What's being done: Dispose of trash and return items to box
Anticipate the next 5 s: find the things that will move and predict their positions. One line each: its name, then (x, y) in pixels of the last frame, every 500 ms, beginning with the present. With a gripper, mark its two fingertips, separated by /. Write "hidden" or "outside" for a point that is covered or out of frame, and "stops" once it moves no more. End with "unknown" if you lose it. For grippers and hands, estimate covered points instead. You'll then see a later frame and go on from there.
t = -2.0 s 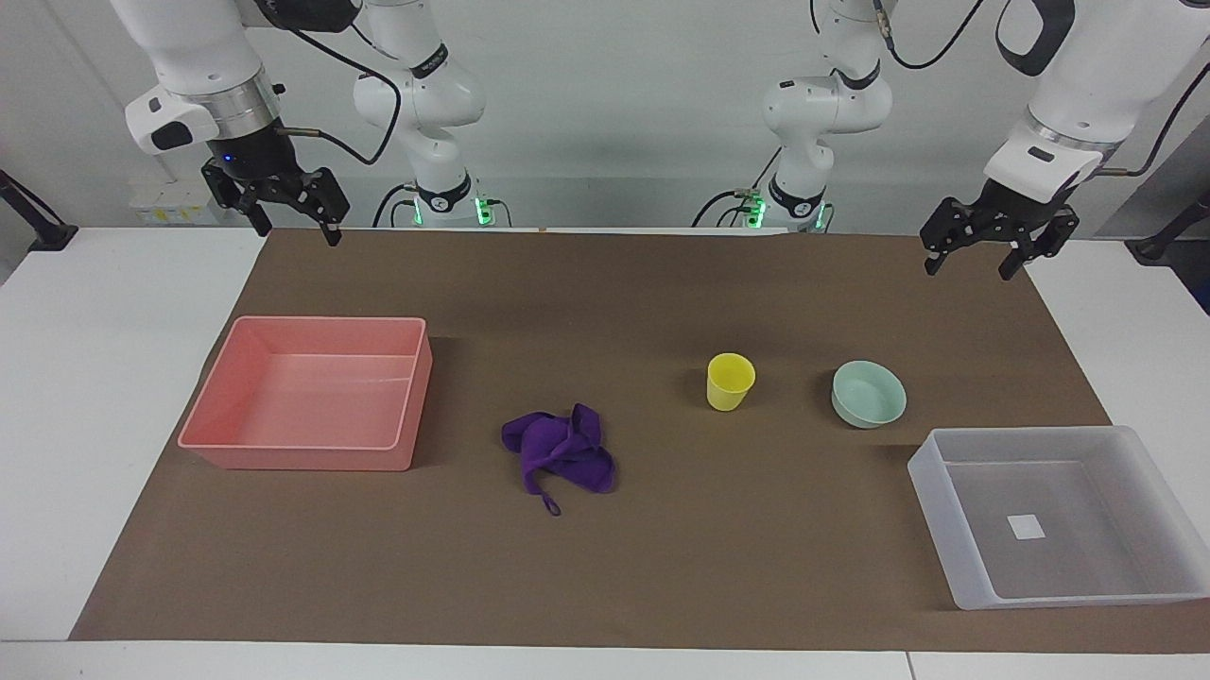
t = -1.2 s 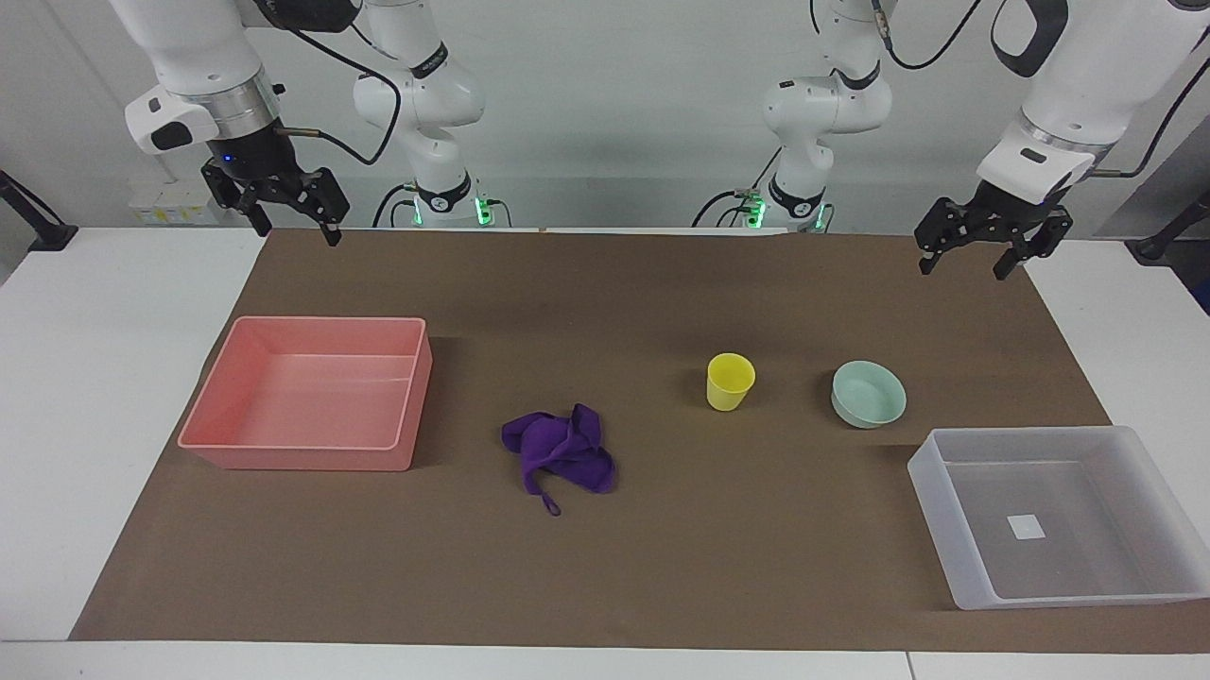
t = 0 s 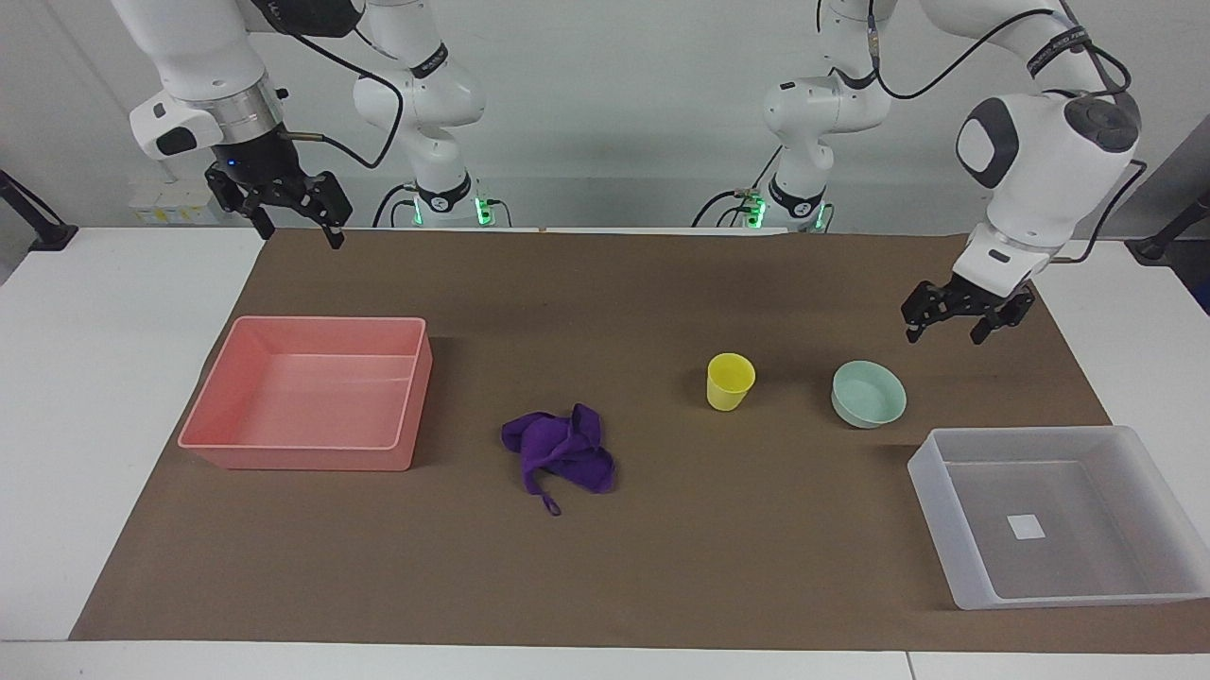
purple cloth: (562, 450) (562, 450) (562, 450) (562, 450) (562, 450) (562, 454) (563, 458) (560, 456) (542, 435) (488, 386) (434, 375)
pale green bowl: (868, 395) (868, 395) (868, 395) (865, 395) (865, 389) (921, 397) (995, 439) (1042, 497) (1045, 514) (1032, 520) (1032, 521)
robot's left gripper: (914, 340)/(973, 341) (882, 372)/(936, 372) (870, 397)/(920, 397) (871, 402)/(903, 402) (897, 392)/(898, 392) (952, 379)/(954, 379) (1029, 425)/(1030, 425) (1083, 496)/(1084, 496) (1082, 510)/(1083, 510) (1061, 512)/(1063, 512) (1070, 511)/(1085, 507)
robot's right gripper: (272, 236)/(337, 245) (285, 257)/(350, 265) (391, 346)/(456, 345) (476, 426)/(535, 418) (532, 447)/(587, 437) (535, 455)/(587, 442) (541, 455)/(575, 447) (552, 450)/(562, 448) (531, 413)/(540, 413) (474, 362)/(484, 362) (413, 360)/(423, 360)

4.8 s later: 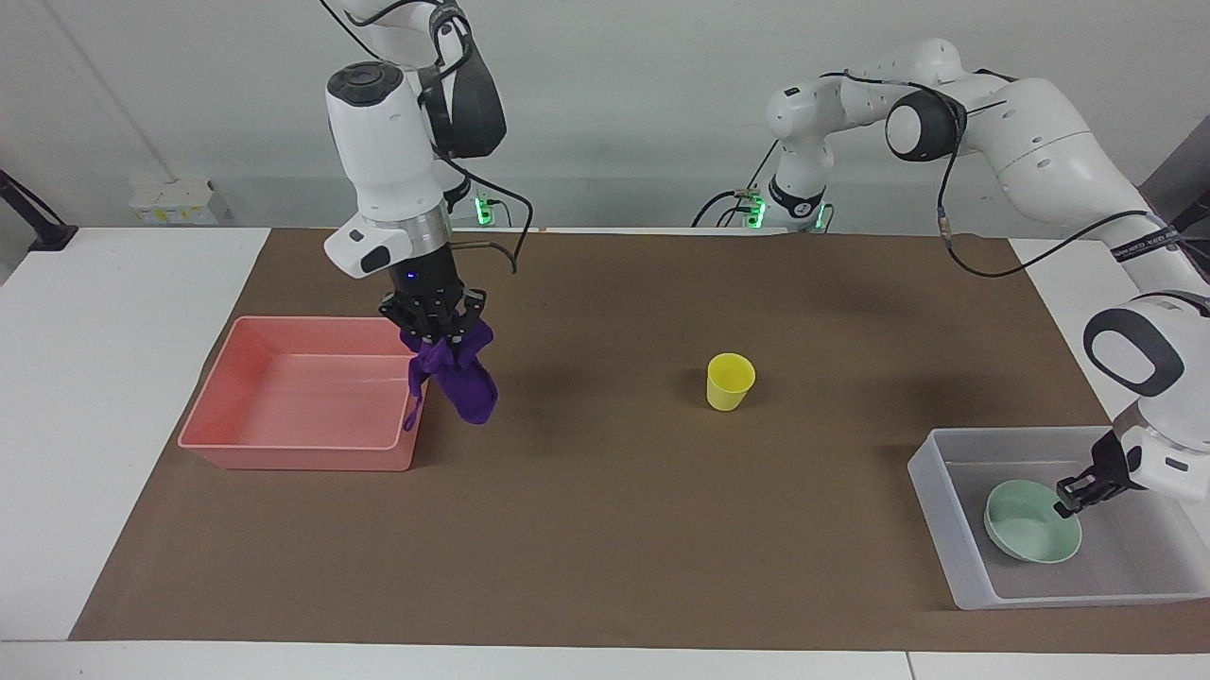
purple cloth: (452, 372) (394, 381) (336, 385) (325, 400) (325, 404) (331, 405) stops
yellow cup: (730, 382) (730, 382) (730, 382) (730, 382) (730, 382) (730, 382) (730, 382) (730, 382) (742, 386) (844, 414) (937, 435)
robot's left gripper: (1067, 512)/(1072, 510) (1078, 493)/(1121, 482) (982, 419)/(1042, 417) (869, 385)/(927, 387) (779, 380)/(834, 382) (747, 380)/(800, 382) (729, 378)/(779, 383) (743, 385)/(758, 386) (757, 389)/(759, 389) (845, 407)/(847, 407) (982, 437)/(984, 437)
robot's right gripper: (433, 357)/(443, 357) (369, 364)/(379, 364) (326, 367)/(336, 367) (317, 385)/(326, 384) (321, 394)/(330, 394) (326, 397)/(334, 396) (308, 394)/(349, 394) (298, 392)/(352, 392) (276, 363)/(334, 363) (276, 319)/(338, 322) (287, 286)/(352, 289)

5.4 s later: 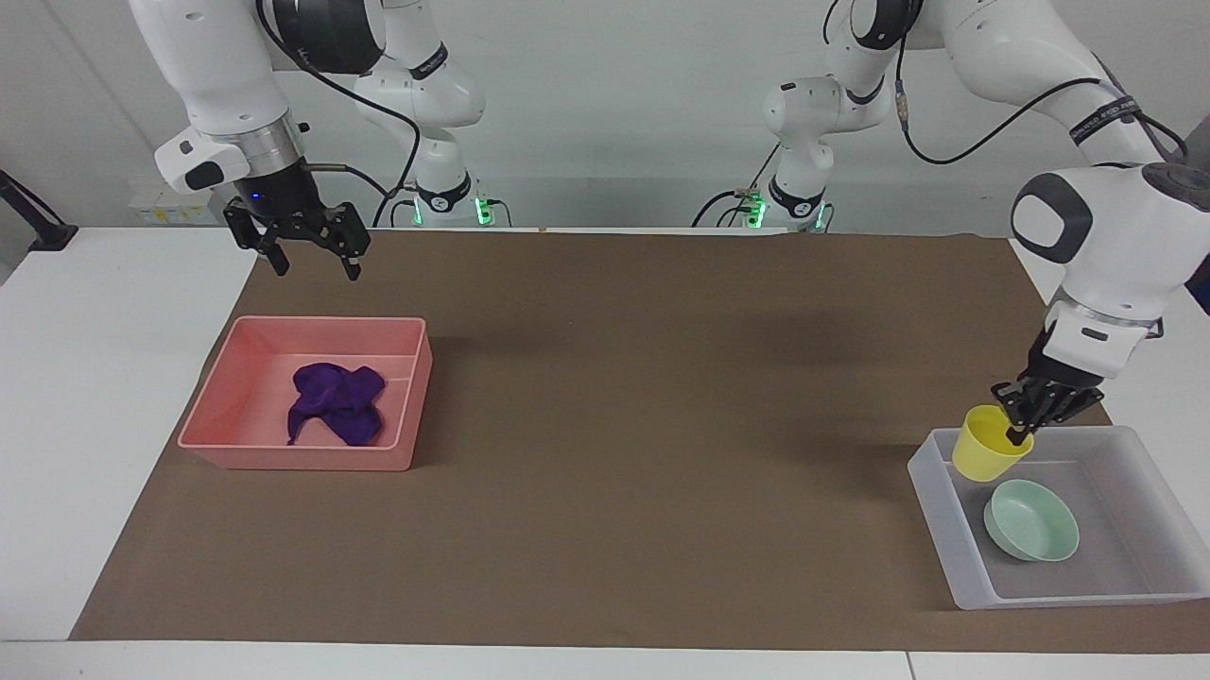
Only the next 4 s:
yellow cup: (989, 442) (1041, 494) (1044, 499) (1045, 506) stops
robot's left gripper: (1048, 453)/(1050, 453) (1068, 492)/(1070, 492) (1070, 497)/(1072, 497) (1071, 503)/(1073, 503) (1051, 504)/(1087, 497) (1041, 471)/(1102, 468) (946, 383)/(1013, 388) (901, 324)/(969, 328) (924, 291)/(994, 294)

